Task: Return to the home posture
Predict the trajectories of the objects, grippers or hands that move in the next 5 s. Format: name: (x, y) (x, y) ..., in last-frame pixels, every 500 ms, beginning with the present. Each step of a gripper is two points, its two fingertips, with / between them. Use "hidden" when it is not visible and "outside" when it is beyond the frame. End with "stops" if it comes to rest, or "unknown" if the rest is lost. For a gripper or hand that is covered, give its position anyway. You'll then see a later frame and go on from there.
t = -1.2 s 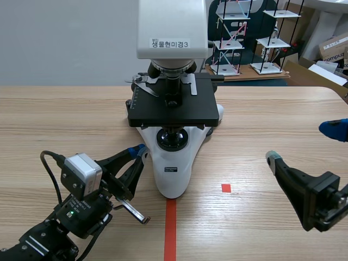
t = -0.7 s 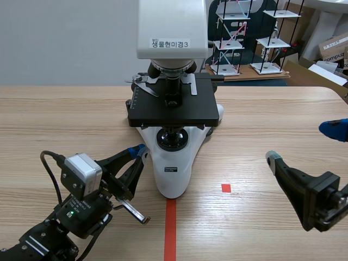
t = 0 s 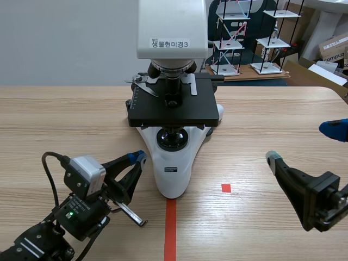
left gripper: (142, 152)/(145, 155) (102, 141)/(107, 145) (64, 155)/(69, 160) (45, 181)/(49, 187) (3, 152)/(51, 200) (1, 138)/(43, 180) (0, 129)/(39, 169) stops

